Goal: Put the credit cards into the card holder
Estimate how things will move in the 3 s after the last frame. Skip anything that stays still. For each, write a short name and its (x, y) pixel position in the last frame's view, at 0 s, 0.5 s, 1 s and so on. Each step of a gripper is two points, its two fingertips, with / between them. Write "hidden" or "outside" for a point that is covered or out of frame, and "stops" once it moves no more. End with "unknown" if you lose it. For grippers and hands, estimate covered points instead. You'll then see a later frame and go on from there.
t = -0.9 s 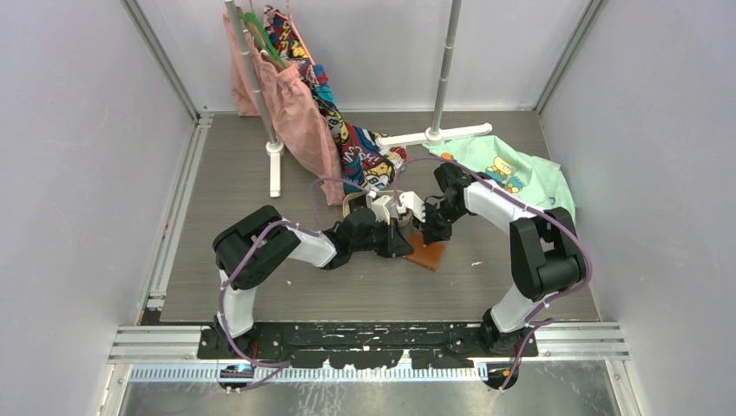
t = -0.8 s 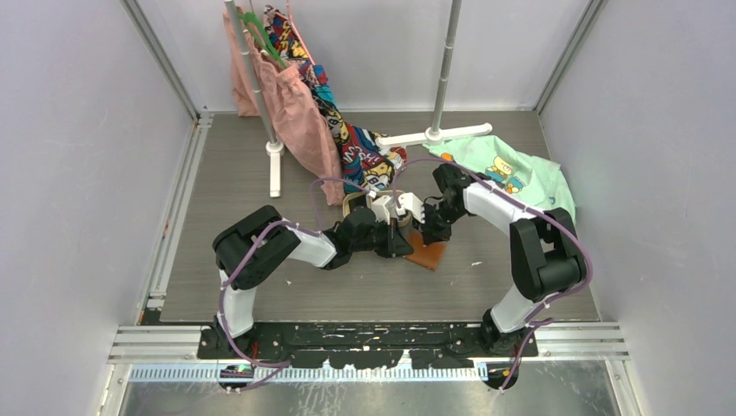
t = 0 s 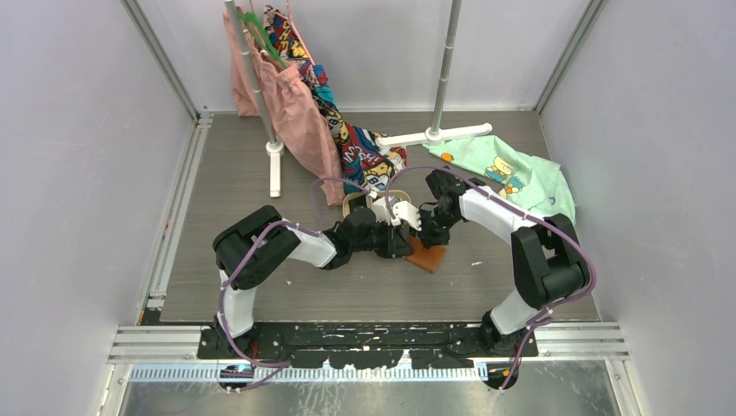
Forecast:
robot's left gripper: (412, 251)/(413, 251) (412, 251)/(413, 251) (411, 251)/(412, 251) (411, 252)/(412, 252) (411, 252)/(412, 253) (409, 254)/(411, 255) (393, 240)/(399, 245)
robot's right gripper: (424, 247)/(424, 247) (424, 248)/(424, 248) (425, 250)/(425, 250) (424, 250)/(424, 250) (425, 252)/(425, 252) (424, 257)/(423, 252) (445, 234)/(459, 206)

